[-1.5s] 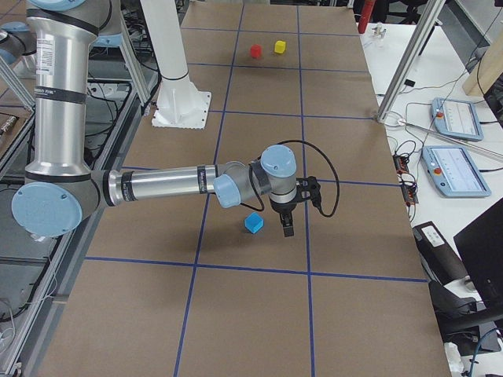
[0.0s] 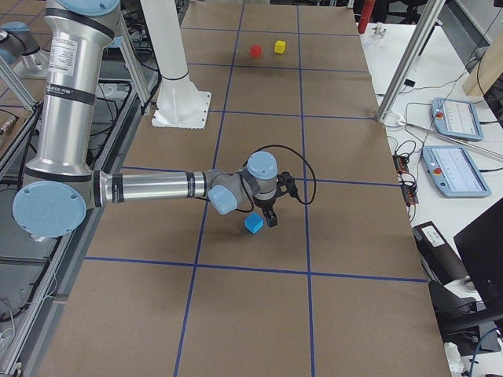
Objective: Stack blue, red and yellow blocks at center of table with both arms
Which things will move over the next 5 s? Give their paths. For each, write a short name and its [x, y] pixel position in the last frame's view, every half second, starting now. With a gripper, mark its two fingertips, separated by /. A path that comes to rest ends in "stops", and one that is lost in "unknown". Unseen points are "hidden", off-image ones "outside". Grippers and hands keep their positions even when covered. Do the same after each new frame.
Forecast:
blue block: [254, 223] [254, 223] [254, 223] [254, 223] [259, 216] [274, 179] [286, 139] [285, 119] [284, 110] stops
robot's right gripper: [262, 202]/[271, 223] [251, 209]/[265, 226] [246, 214]/[263, 229] [245, 215]/[261, 229] [249, 217]/[258, 225] [275, 180]/[282, 189] [282, 125]/[284, 134] [282, 106]/[283, 113] stops

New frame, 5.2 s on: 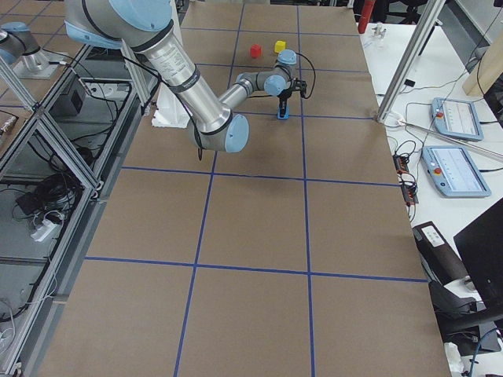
robot's left gripper: outside outside outside outside outside outside outside [280, 5]/[281, 10] [279, 10]/[281, 15] [278, 17]/[279, 23] [277, 17]/[276, 23]
robot's right gripper: [281, 109]/[281, 116] [281, 106]/[282, 117] [283, 98]/[284, 111] [290, 96]/[290, 111] [289, 112]/[288, 128] [288, 127]/[286, 143] [287, 146]/[286, 163] [285, 169]/[287, 188] [282, 190]/[284, 211] [282, 211]/[286, 233] [281, 219]/[285, 242]

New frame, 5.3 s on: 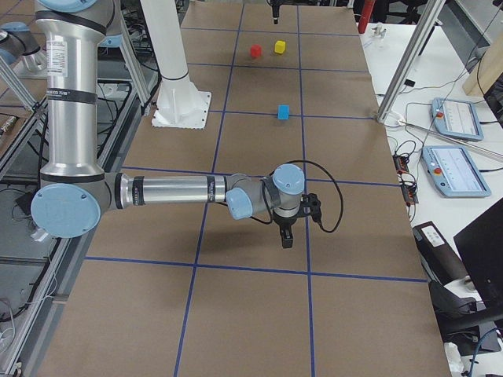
red block: [255, 51] [255, 51] [255, 51] [255, 51] [255, 51] [255, 51] [255, 51] [255, 51] [257, 52] [263, 58] [270, 63]
robot's left gripper: [276, 19]/[274, 25] [276, 22]/[273, 28] [271, 28]/[265, 35] [263, 37]/[256, 44] [259, 42]/[252, 48] [258, 44]/[251, 51] [257, 46]/[250, 53] [257, 48]/[250, 54] [256, 50]/[253, 54] [264, 50]/[261, 54] [271, 55]/[269, 61]

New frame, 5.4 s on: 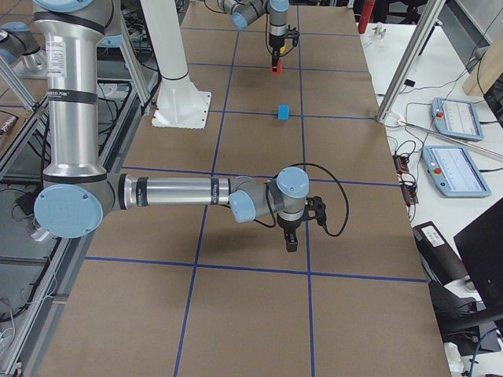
red block: [276, 68] [281, 78] [286, 89] [286, 95] [284, 99] [284, 101] stops
robot's left gripper: [275, 65]/[274, 71] [280, 78]/[278, 85] [285, 88]/[283, 95] [287, 94]/[286, 101] [283, 98]/[283, 105] [282, 99]/[282, 106] stops

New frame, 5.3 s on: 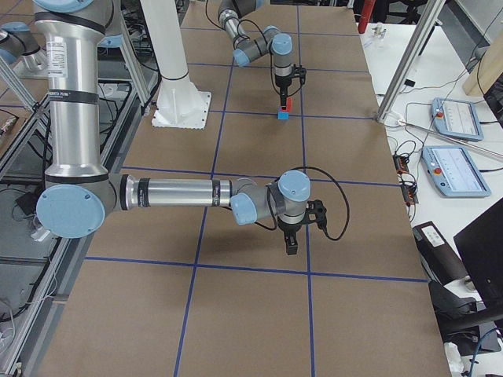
yellow block: hidden [280, 47] [280, 47] [280, 47] [280, 47] [280, 47] [280, 47] [280, 47] [282, 49] [284, 59] [286, 76]
robot's left gripper: [284, 98]/[283, 110] [278, 79]/[276, 90] [286, 46]/[281, 55] [291, 35]/[283, 43] [284, 38]/[277, 44] [282, 39]/[276, 46] [282, 40]/[276, 47] [282, 42]/[277, 48] [284, 44]/[281, 48] [288, 51]/[287, 55] [287, 74]/[286, 80]
robot's right gripper: [285, 226]/[289, 250] [286, 226]/[290, 250] [291, 226]/[295, 249] [295, 225]/[299, 248] [295, 224]/[300, 248] [295, 224]/[300, 248] [295, 224]/[300, 247] [296, 223]/[301, 247] [296, 223]/[301, 246] [298, 221]/[304, 244] [299, 220]/[305, 243]

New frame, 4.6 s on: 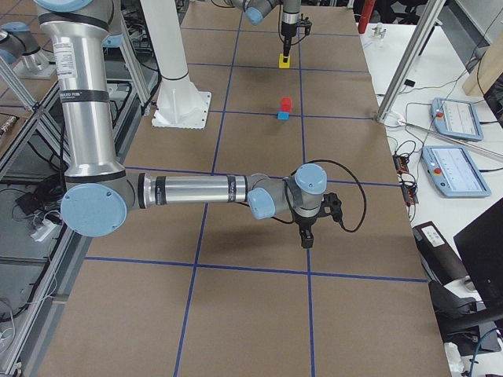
yellow block: [284, 61] [286, 80] [287, 89] [287, 92] stops
robot's left gripper: [286, 56]/[285, 61] [288, 77]/[287, 83] [289, 88]/[288, 94] [288, 89]/[287, 96] [288, 90]/[287, 97] [288, 90]/[287, 97] [287, 91]/[287, 98] [287, 92]/[287, 99] [289, 94]/[289, 101] [286, 91]/[286, 97] [286, 90]/[286, 97]

